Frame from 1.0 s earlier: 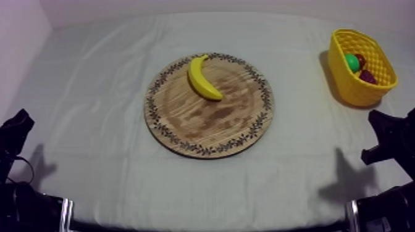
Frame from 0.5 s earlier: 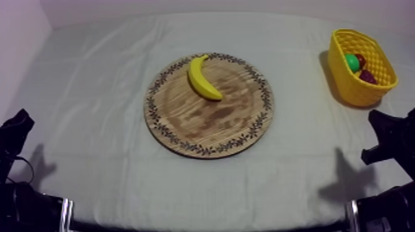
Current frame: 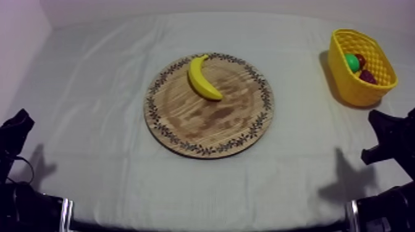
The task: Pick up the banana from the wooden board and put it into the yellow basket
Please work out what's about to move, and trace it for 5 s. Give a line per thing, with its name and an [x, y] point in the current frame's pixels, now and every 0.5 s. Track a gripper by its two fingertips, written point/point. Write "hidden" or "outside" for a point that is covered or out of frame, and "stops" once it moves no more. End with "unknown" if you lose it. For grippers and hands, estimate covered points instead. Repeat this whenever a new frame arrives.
yellow banana: [202, 78] [202, 78] [202, 78] [202, 78] [202, 78] [202, 78] [202, 78] [202, 78] [206, 77] [212, 74] [218, 72]
robot's right gripper: [367, 114]/[367, 114] [369, 110]/[369, 110] [395, 66]/[395, 66] [363, 6]/[363, 6] [269, 16]/[269, 16] [231, 43]/[231, 43] [213, 59]/[225, 57] [188, 67]/[226, 61] [183, 82]/[218, 74] [186, 91]/[213, 83] [201, 78]/[216, 74]

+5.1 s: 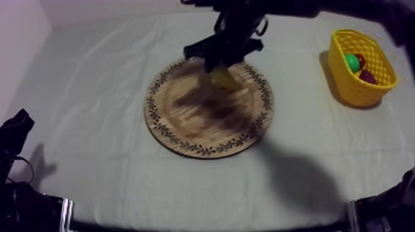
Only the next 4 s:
yellow banana: [219, 71] [291, 29] [349, 25] [364, 57] [360, 71] [357, 73] stops
robot's right gripper: [208, 73]/[223, 69] [281, 15]/[297, 16] [341, 19]/[356, 24] [341, 46]/[364, 55] [342, 29]/[373, 41] [356, 24]/[373, 30] [378, 48]/[380, 49] [388, 84]/[389, 84] [371, 110]/[371, 110]

